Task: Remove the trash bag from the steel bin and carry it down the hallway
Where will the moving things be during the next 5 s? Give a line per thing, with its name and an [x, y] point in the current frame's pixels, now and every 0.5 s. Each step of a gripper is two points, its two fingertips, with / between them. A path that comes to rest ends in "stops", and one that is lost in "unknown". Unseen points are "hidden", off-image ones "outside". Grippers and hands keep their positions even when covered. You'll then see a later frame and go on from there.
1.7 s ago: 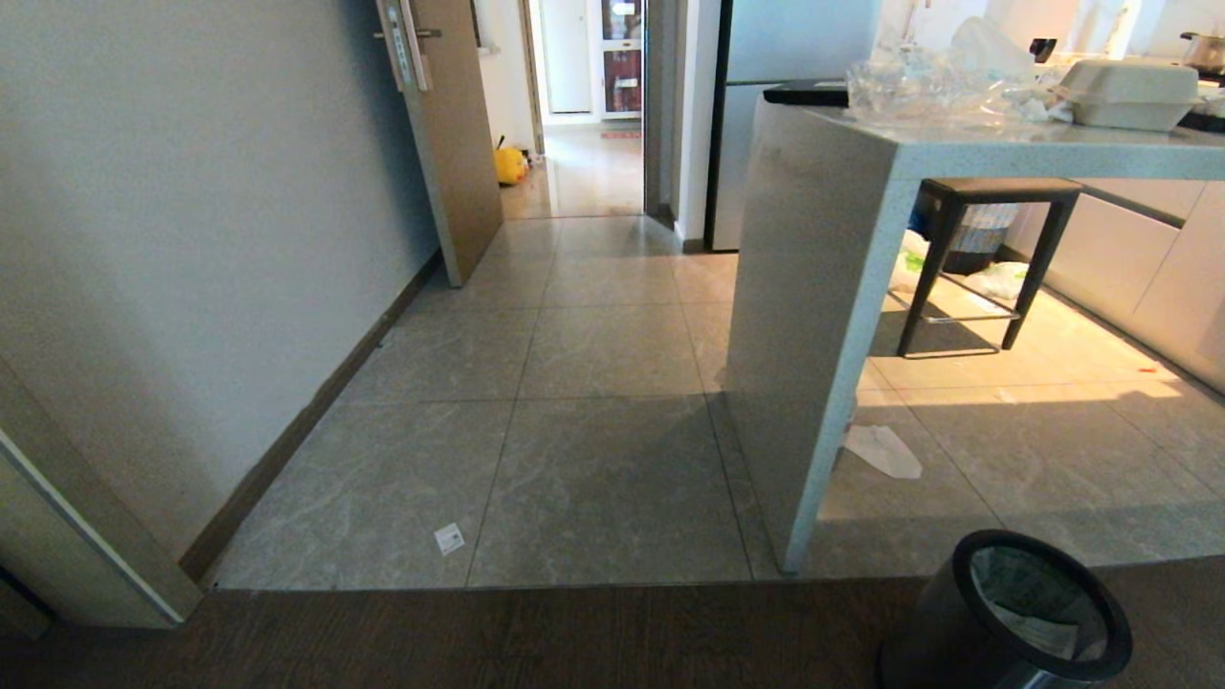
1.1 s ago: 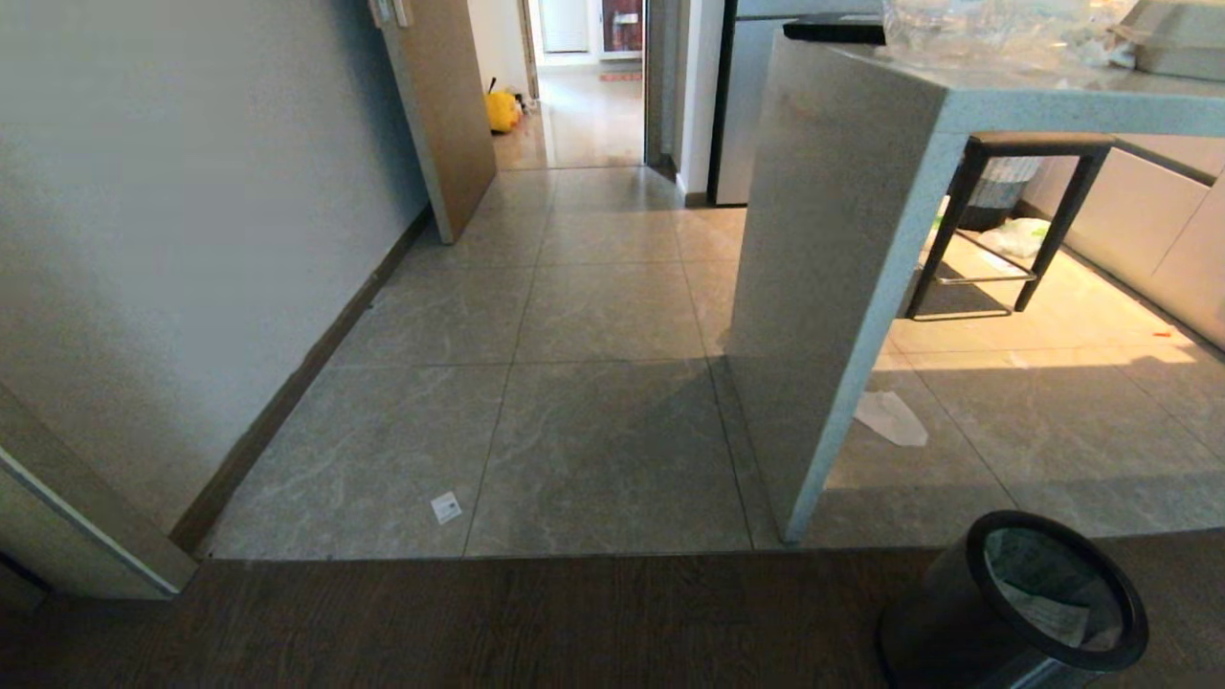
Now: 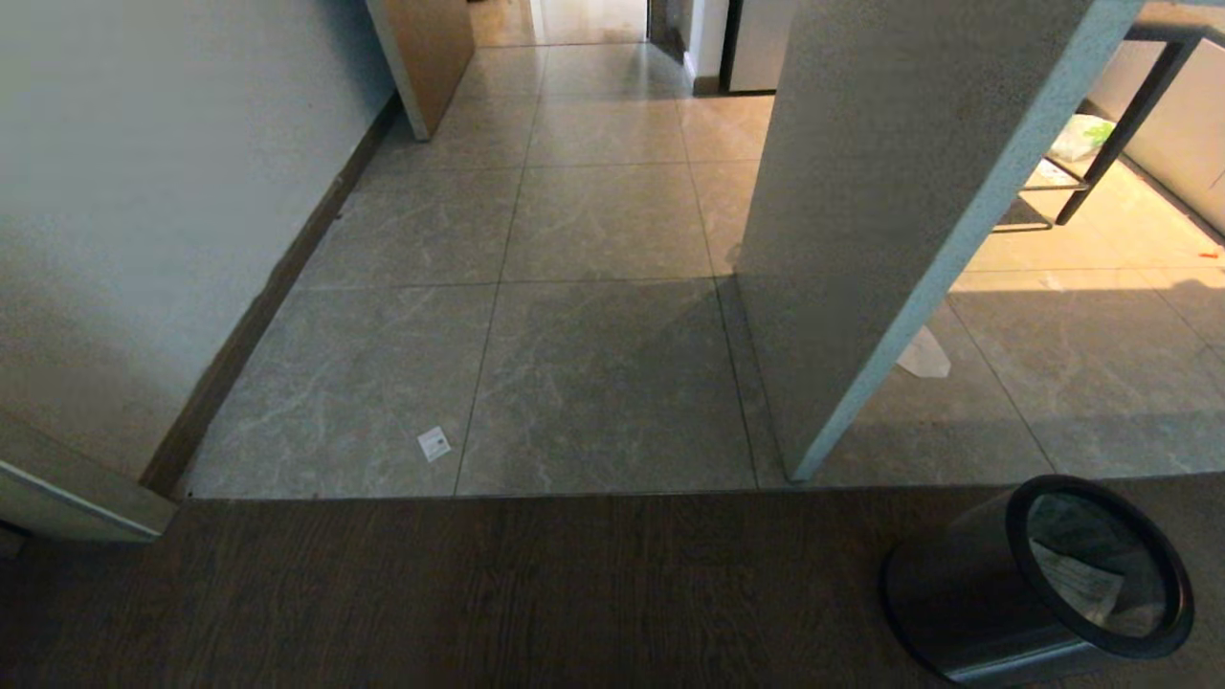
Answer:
steel trash bin: [1034, 582] [1042, 571] [1050, 560] [1053, 555] [1053, 555] [1053, 555] [1053, 555] [1053, 555] [1053, 555] [1054, 564] [1063, 575]
steel bin sleeve with black rim: [1037, 582] [1047, 571] [1057, 560] [1060, 555] [1060, 555] [1060, 555] [1060, 555] [1060, 555] [1060, 555] [1064, 565] [1091, 570]
white trash bag with green print: [1089, 568] [1102, 563] [1115, 557] [1120, 555] [1120, 555] [1120, 555] [1120, 555] [1120, 555] [1120, 555] [1125, 565] hidden
robot's right gripper: outside outside outside outside outside [1074, 568]/[1125, 582] [1006, 525]/[1085, 554] [962, 524]/[1041, 558] [946, 531]/[1015, 564] [976, 539]/[998, 548] [1032, 533]/[1053, 539]

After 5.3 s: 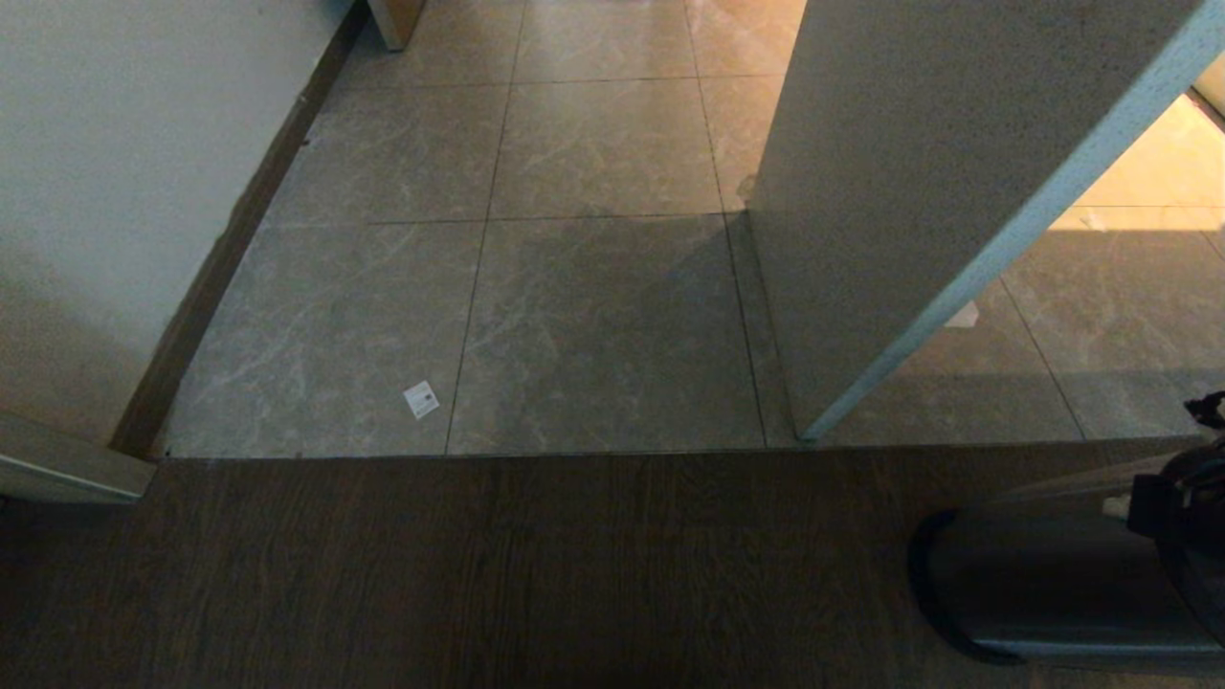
steel bin sleeve with black rim: [1114, 566] [1144, 563] [1175, 559] [1190, 541] hidden hidden hidden hidden hidden hidden hidden
robot's right gripper: [1089, 523]/[1112, 529] [1168, 512]/[1196, 516] outside outside outside outside outside outside outside outside outside

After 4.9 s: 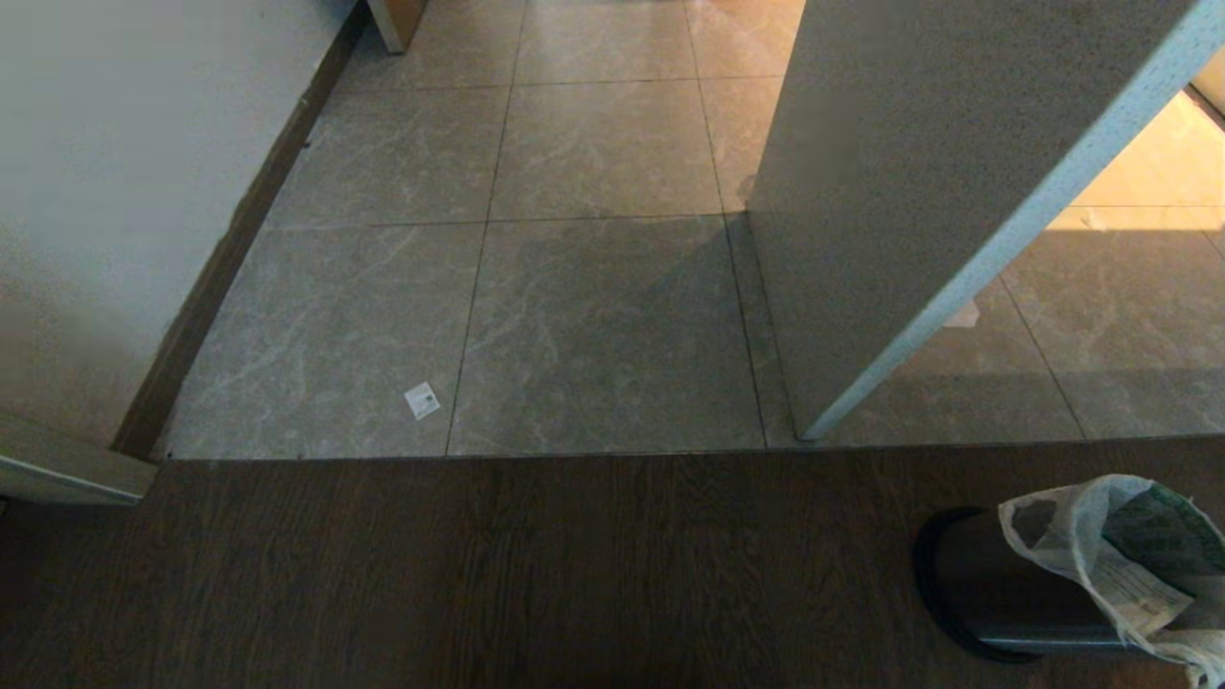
steel trash bin: [1072, 578] [1072, 578] [1072, 578] [1072, 578] [1072, 578] [1072, 578] [1072, 578] [1072, 578] [1072, 578] [1070, 575] [1057, 544]
white trash bag with green print: [1122, 572] [1122, 572] [1122, 572] [1122, 572] [1122, 572] [1122, 572] [1122, 572] [1122, 572] [1122, 572] [1118, 567] [1108, 540]
robot's right gripper: outside outside outside outside [1209, 621]/outside [1207, 653]/outside outside [1220, 680]/outside [1220, 682]/outside [1194, 670]/outside [1192, 637]/outside

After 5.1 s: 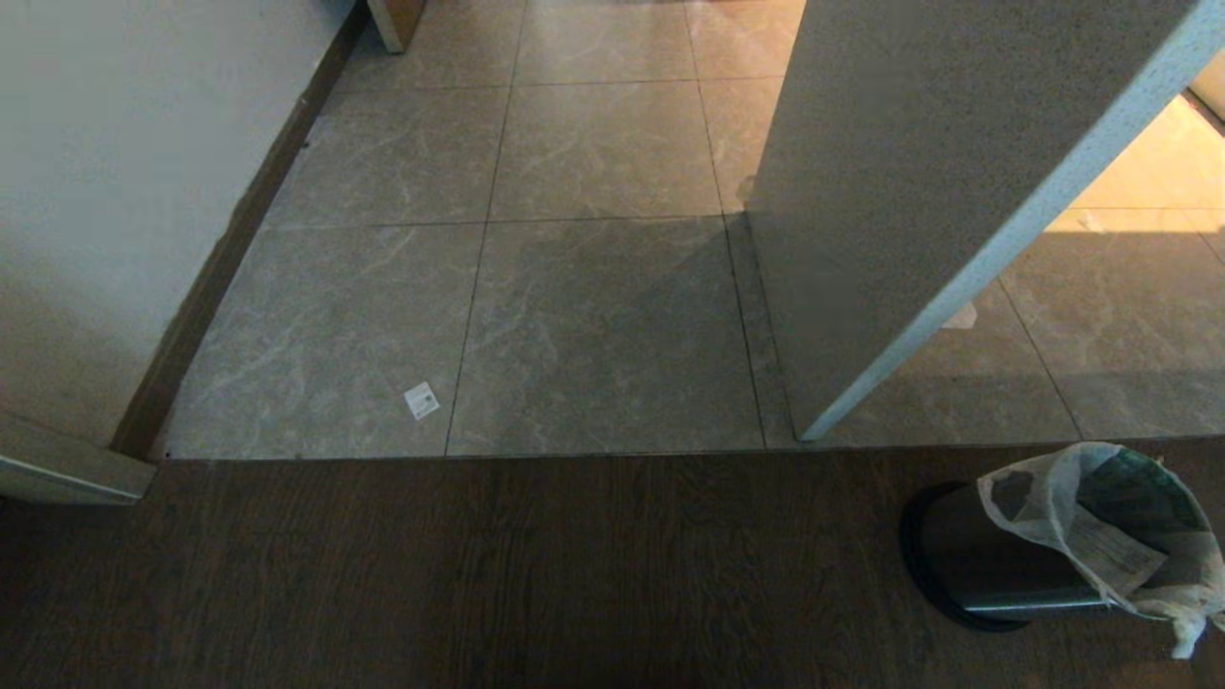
robot's right gripper: [1193, 639]/outside [1188, 641]/outside [1160, 615]/[1205, 547] [1149, 614]/[1190, 546] [1136, 620]/[1173, 553] [1115, 614]/[1144, 558] [1103, 572]/[1106, 567] [1033, 511]/[1034, 511] [1117, 503]/[1151, 499] outside outside

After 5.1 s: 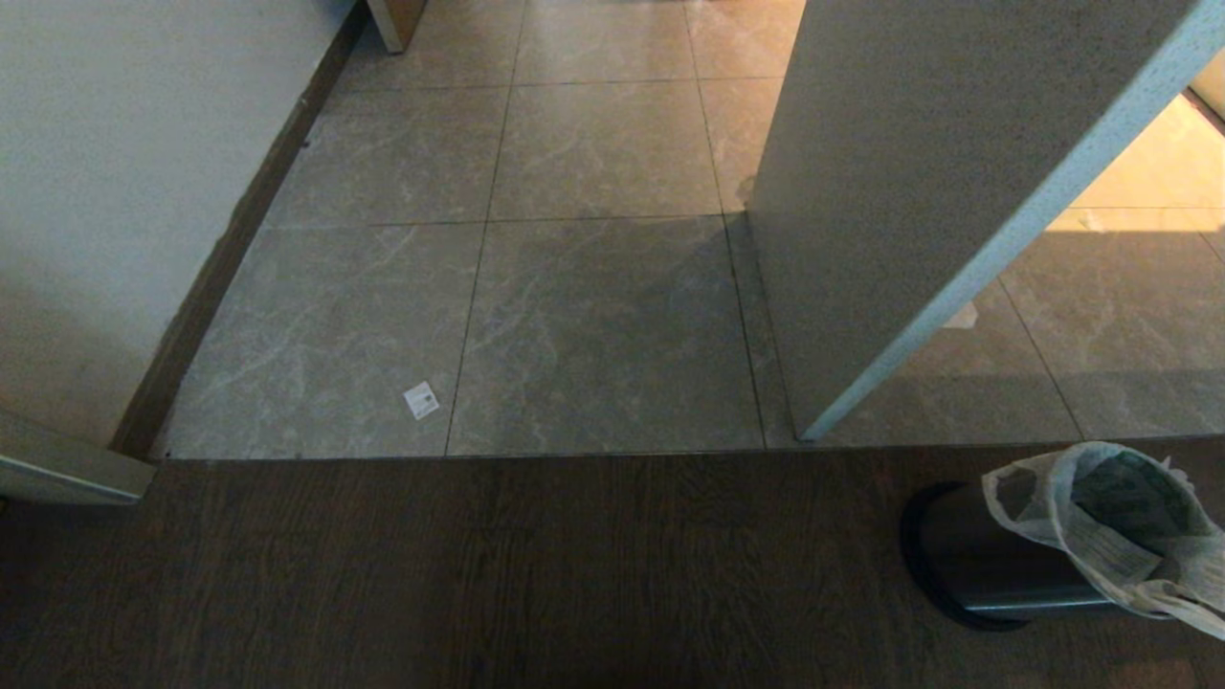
white trash bag with green print: [1110, 538] [1110, 538] [1110, 538] [1110, 538] [1110, 538] [1110, 538] [1113, 531] [1122, 510] [1129, 511] [1117, 529] [1086, 606]
robot's right gripper: outside outside outside outside [1215, 608]/outside outside outside outside outside outside [1201, 679]/[1205, 678]

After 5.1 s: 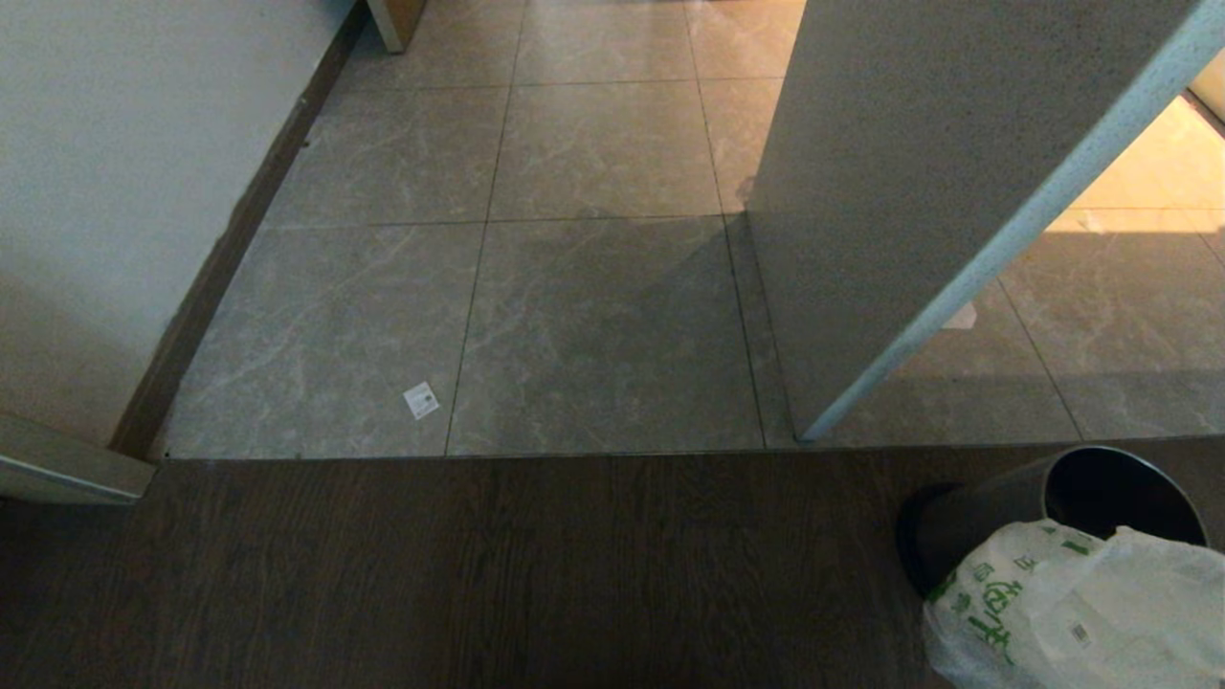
steel trash bin: [1051, 542] [1051, 542] [1051, 542] [1051, 542] [1051, 542] [1041, 549] [1027, 564] [1015, 581] [1011, 591] [1007, 601] [1007, 601]
white trash bag with green print: [1081, 618] [1091, 623] [1087, 616] [1087, 616] [1087, 616] [1086, 613] [1081, 616] [1074, 627] [1046, 647] [1017, 666] [994, 669]

